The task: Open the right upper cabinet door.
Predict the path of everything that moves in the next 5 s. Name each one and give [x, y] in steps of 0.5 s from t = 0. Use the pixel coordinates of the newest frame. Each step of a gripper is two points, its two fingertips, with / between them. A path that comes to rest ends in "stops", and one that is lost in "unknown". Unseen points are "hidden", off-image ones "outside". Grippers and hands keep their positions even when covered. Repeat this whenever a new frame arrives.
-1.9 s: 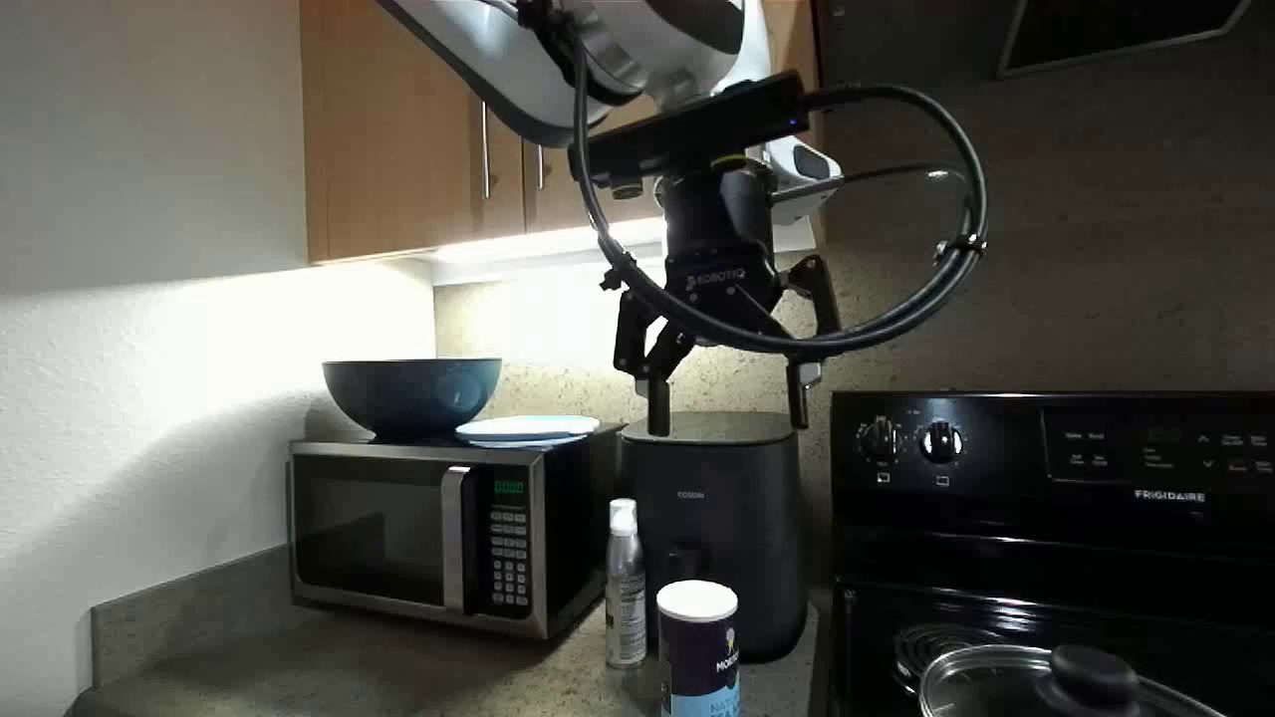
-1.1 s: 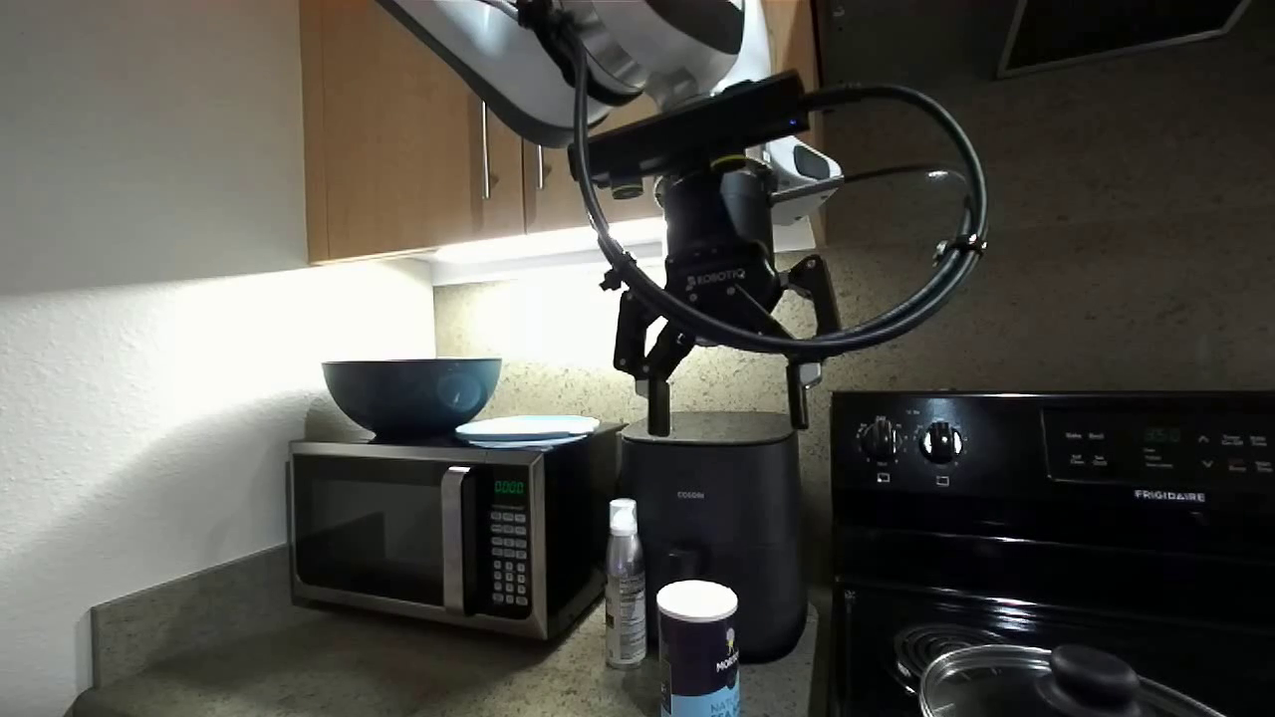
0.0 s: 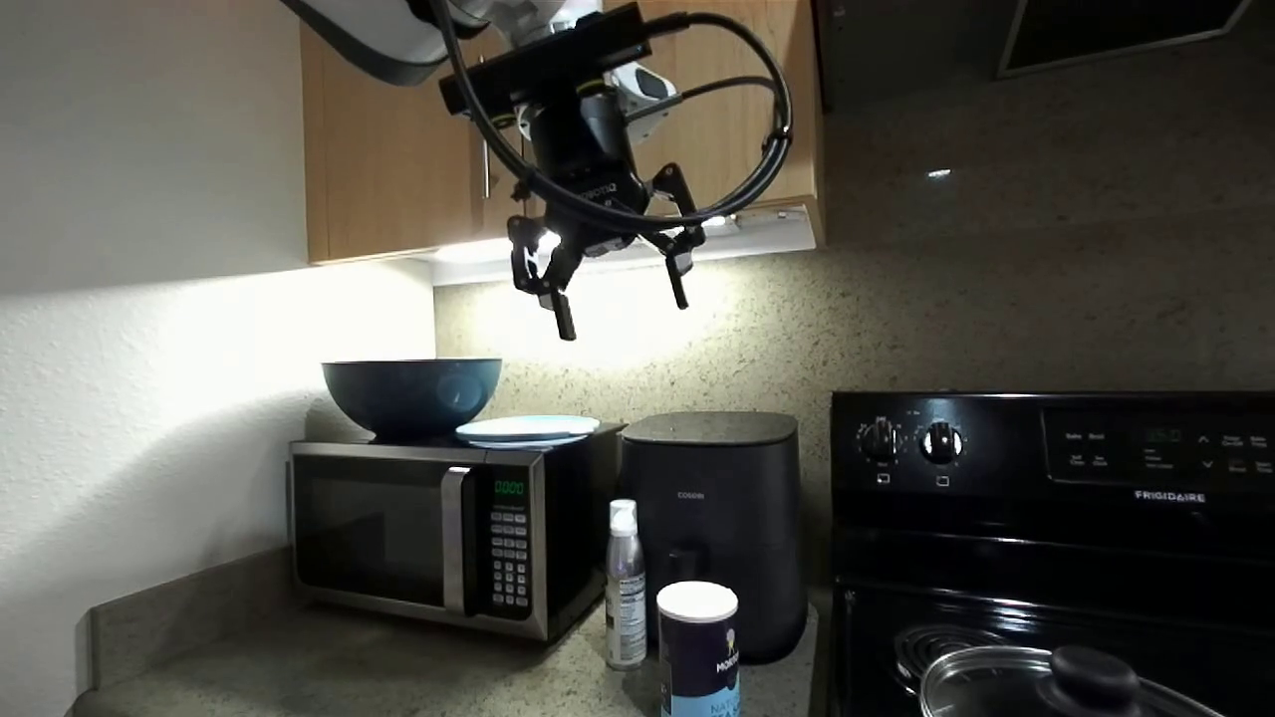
black two-finger gripper: [570, 339]/[683, 309] [545, 327]/[650, 293] [502, 297]/[592, 267] [518, 262]/[598, 230] [531, 230]/[604, 197] [539, 187]/[606, 157] [533, 159]/[596, 132] [525, 156]/[587, 130] [523, 163]/[585, 137] [522, 170]/[582, 144] [523, 174]/[577, 150]

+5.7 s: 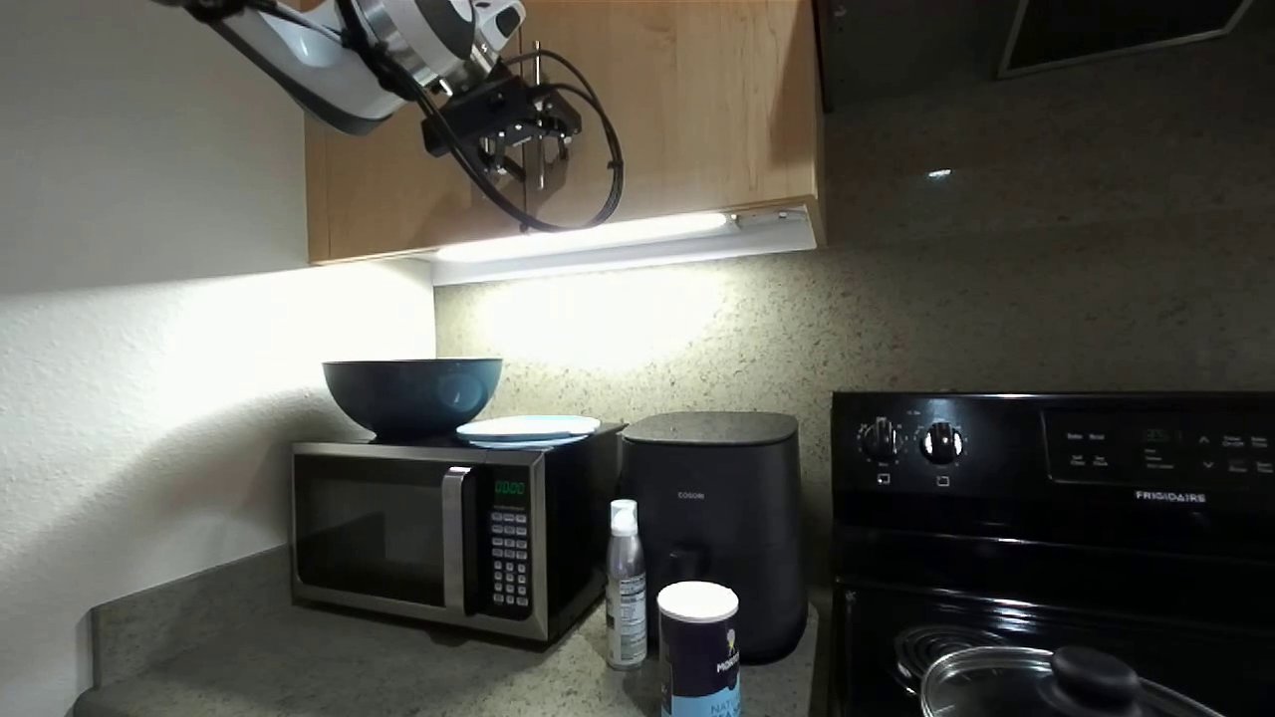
black two-finger gripper: [524, 179]/[568, 157] [532, 170]/[555, 159] [536, 159]/[549, 154] [531, 150]/[543, 146] [526, 144]/[538, 140] [521, 137]/[533, 133] [514, 125]/[526, 121] [511, 123]/[523, 119] [506, 119]/[518, 115] stops

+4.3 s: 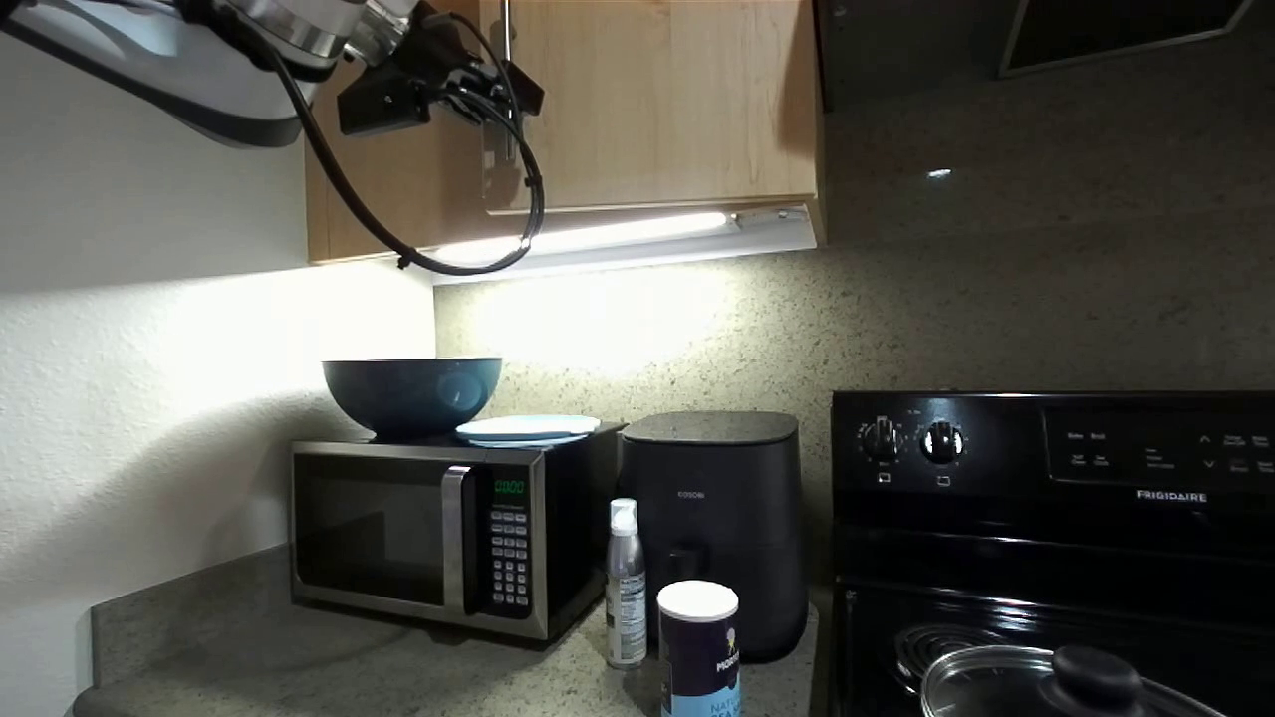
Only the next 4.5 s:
black two-finger gripper: [504, 118]/[516, 114] [504, 118]/[516, 114] [498, 106]/[510, 102] [496, 93]/[508, 89] [492, 78]/[506, 76] [491, 71]/[505, 69] [490, 64]/[504, 62] [491, 53]/[504, 51] [496, 40]/[510, 38] [498, 40]/[512, 38]

